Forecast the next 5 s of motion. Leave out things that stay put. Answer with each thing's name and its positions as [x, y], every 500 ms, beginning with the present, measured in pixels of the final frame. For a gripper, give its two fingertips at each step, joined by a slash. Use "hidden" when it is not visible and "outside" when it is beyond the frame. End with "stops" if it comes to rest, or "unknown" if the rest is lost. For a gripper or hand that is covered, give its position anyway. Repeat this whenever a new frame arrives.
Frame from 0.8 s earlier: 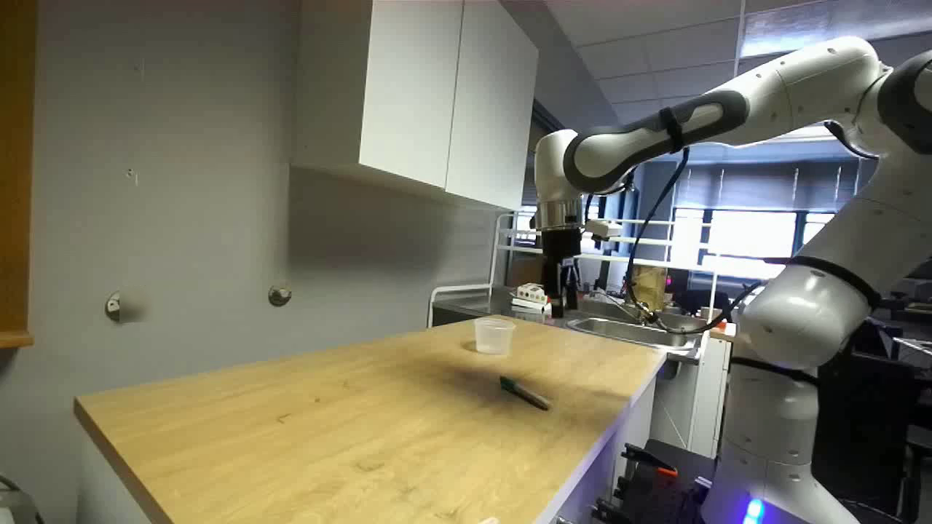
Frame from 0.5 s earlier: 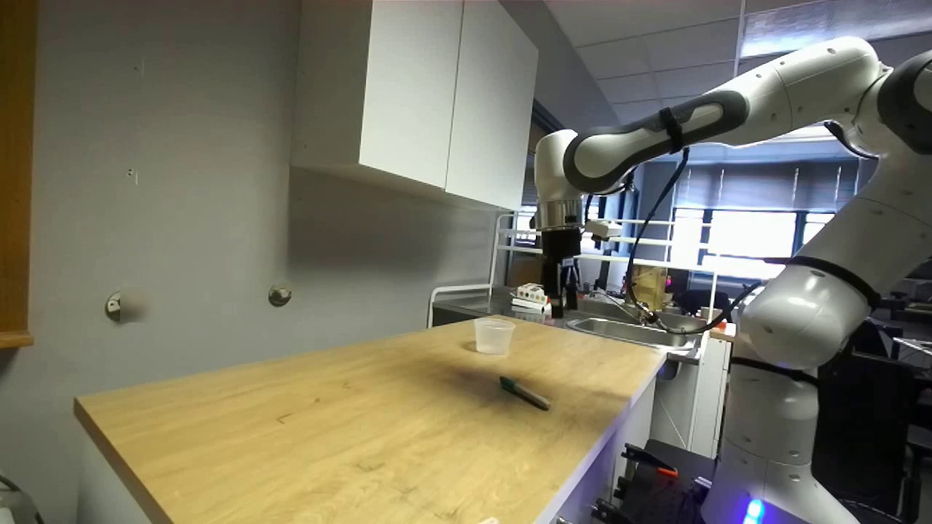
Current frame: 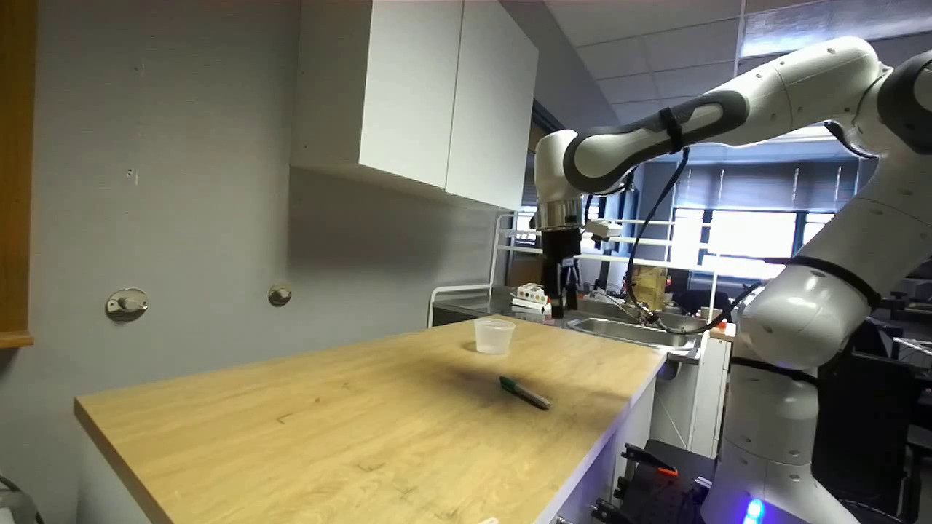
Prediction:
green-capped marker: [524, 393] [524, 393] [524, 393] [524, 393] [524, 393] [524, 393] [519, 388] [508, 349] [499, 301] [505, 280] [503, 278]
gripper: [571, 308]/[558, 316] [565, 317]/[551, 326] [550, 337]/[528, 348] [540, 359]/[515, 370] [532, 373]/[506, 385] [522, 384]/[508, 390] [515, 384]/[509, 387] [503, 345]/[497, 348] [492, 293]/[486, 296] [501, 270]/[495, 272] [503, 268]/[497, 269]

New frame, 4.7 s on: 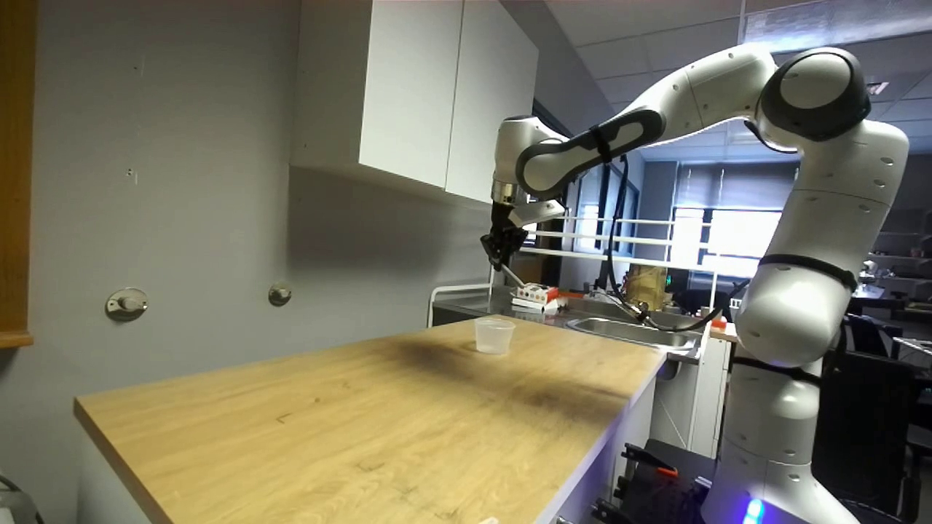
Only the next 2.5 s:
green-capped marker: [508, 272] [499, 284] [490, 295] [485, 304] [488, 314] [489, 326]
gripper: [504, 266]/[498, 268] [497, 274]/[491, 276] [481, 293]/[476, 296] [486, 298]/[480, 300] [487, 304]/[481, 306] [490, 308]/[473, 314]

